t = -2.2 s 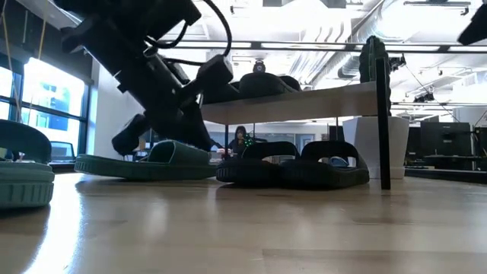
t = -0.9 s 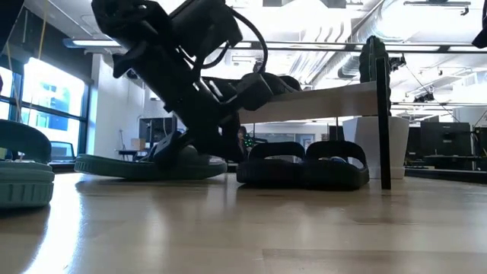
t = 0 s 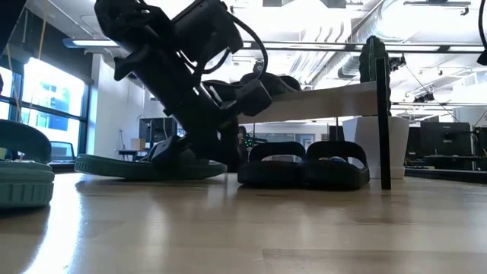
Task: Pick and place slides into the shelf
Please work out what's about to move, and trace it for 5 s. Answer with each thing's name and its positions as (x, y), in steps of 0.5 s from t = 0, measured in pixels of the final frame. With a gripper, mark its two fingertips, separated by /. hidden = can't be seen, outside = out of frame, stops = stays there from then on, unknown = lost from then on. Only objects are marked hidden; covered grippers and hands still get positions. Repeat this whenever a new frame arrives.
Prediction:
black slide sandal: (272, 165) (282, 165) stops
black slide sandal: (336, 167) (347, 167) stops
green slide sandal: (23, 166) (23, 166) (23, 166) (23, 166) (23, 166) (23, 166) (23, 166) (23, 166) (23, 166) (20, 163) (31, 126)
robot's left gripper: (245, 158)/(245, 158) (265, 152)/(265, 152) (265, 148)/(265, 148) (264, 85)/(264, 85) outside outside outside outside outside outside outside

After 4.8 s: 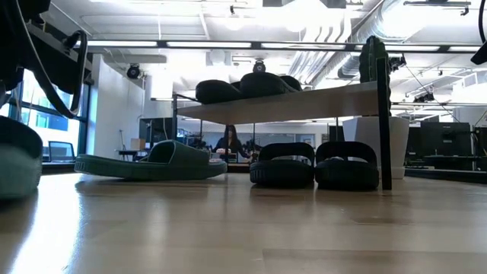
green slide sandal: (17, 158) (52, 78) (191, 7) (198, 11) (157, 56) (134, 113) (163, 144) (178, 162) (185, 164) stops
robot's left gripper: outside (45, 64)/(45, 64) outside outside (165, 54)/(165, 54) (191, 121)/(191, 121) (208, 134)/(208, 134) (219, 144)/(219, 144) (218, 146)/(218, 146) (219, 143)/(214, 151) (215, 139)/(203, 153)
robot's right gripper: (479, 60)/(479, 60) (479, 60)/(479, 60) (478, 60)/(478, 60) (473, 55)/(473, 55) (453, 64)/(453, 64) (444, 73)/(444, 73) (449, 77)/(449, 77) (451, 80)/(451, 80) stops

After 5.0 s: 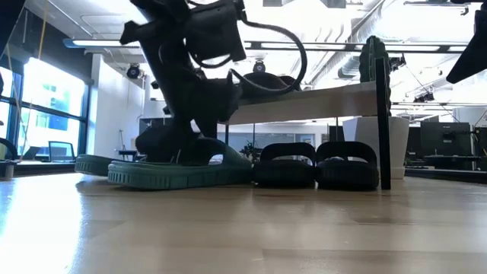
green slide sandal: (151, 163) (151, 163) (151, 163) (151, 163) (151, 163) (152, 163) (155, 162) (163, 162) (169, 161) stops
green slide sandal: (183, 166) (183, 166) (183, 166) (183, 166) (183, 166) (189, 166) (201, 166) (207, 165) (212, 164) stops
robot's left gripper: (215, 139)/(203, 153) (191, 106)/(180, 116) outside outside (77, 96)/(77, 96) (115, 159)/(115, 159) (161, 161)/(161, 161) (169, 161)/(169, 161) (176, 163)/(176, 163) (176, 168)/(176, 168) (176, 168)/(176, 168)
robot's right gripper: (451, 81)/(451, 81) (451, 81)/(451, 81) (451, 78)/(451, 78) (476, 63)/(476, 63) (485, 61)/(485, 61) (484, 62)/(484, 62) (483, 63)/(483, 63) (485, 68)/(485, 68) (475, 107)/(475, 107) (427, 73)/(428, 74) (409, 50)/(418, 64)

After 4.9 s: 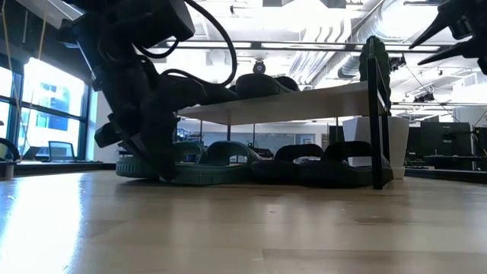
green slide sandal: (172, 161) (172, 161) (172, 161) (172, 161) (173, 161) (187, 161) (196, 161) stops
green slide sandal: (215, 164) (215, 164) (215, 164) (215, 164) (216, 164) (228, 164) (236, 164) stops
robot's left gripper: (176, 168)/(176, 168) (176, 168)/(176, 168) (176, 168)/(176, 168) (177, 167)/(177, 167) (178, 167)/(178, 167) (187, 168)/(187, 168) (211, 157)/(211, 157) (210, 160)/(210, 160) (209, 174)/(209, 174) (221, 171)/(221, 171) (223, 167)/(223, 167)
robot's right gripper: (410, 49)/(418, 62) (397, 47)/(406, 61) (377, 54)/(381, 70) (369, 73)/(374, 86) (371, 78)/(371, 79) stops

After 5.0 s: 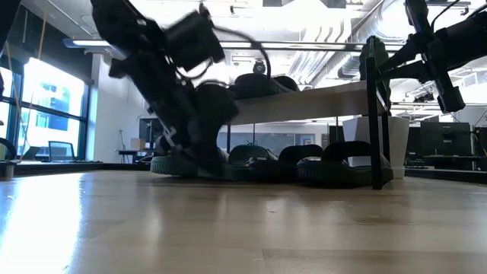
green slide sandal: (196, 161) (196, 161) (196, 161) (196, 161) (196, 161) (199, 161) (203, 162) (206, 162) stops
robot's left gripper: (223, 167)/(223, 167) (163, 135)/(163, 135) (123, 130)/(123, 130) (144, 152)/(144, 152) (158, 152)/(158, 152) (158, 154)/(158, 154) (162, 151)/(162, 151) (170, 157)/(170, 157) (179, 153)/(179, 153) (177, 154)/(177, 154) (173, 135)/(173, 135)

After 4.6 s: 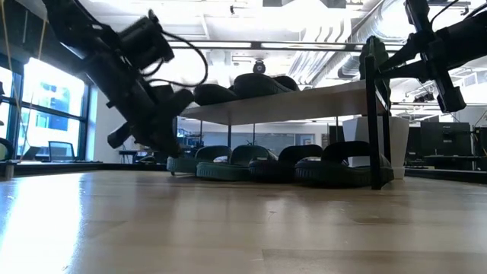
robot's left gripper: (179, 150)/(179, 150) (184, 127)/(184, 127) (194, 152)/(194, 152) (213, 165)/(213, 165) (213, 163)/(213, 163) (220, 156)/(220, 156) (221, 158)/(221, 158) (222, 154)/(222, 154) (222, 136)/(222, 136) (217, 138)/(217, 138) (217, 137)/(217, 137)
robot's right gripper: (371, 79)/(371, 79) (371, 79)/(371, 79) (371, 80)/(371, 80) (371, 80)/(371, 80) (371, 79)/(371, 79) (371, 79)/(371, 79) (370, 78)/(370, 78) (369, 75)/(372, 83) (368, 71)/(373, 85) (377, 63)/(381, 77) (394, 51)/(398, 65)

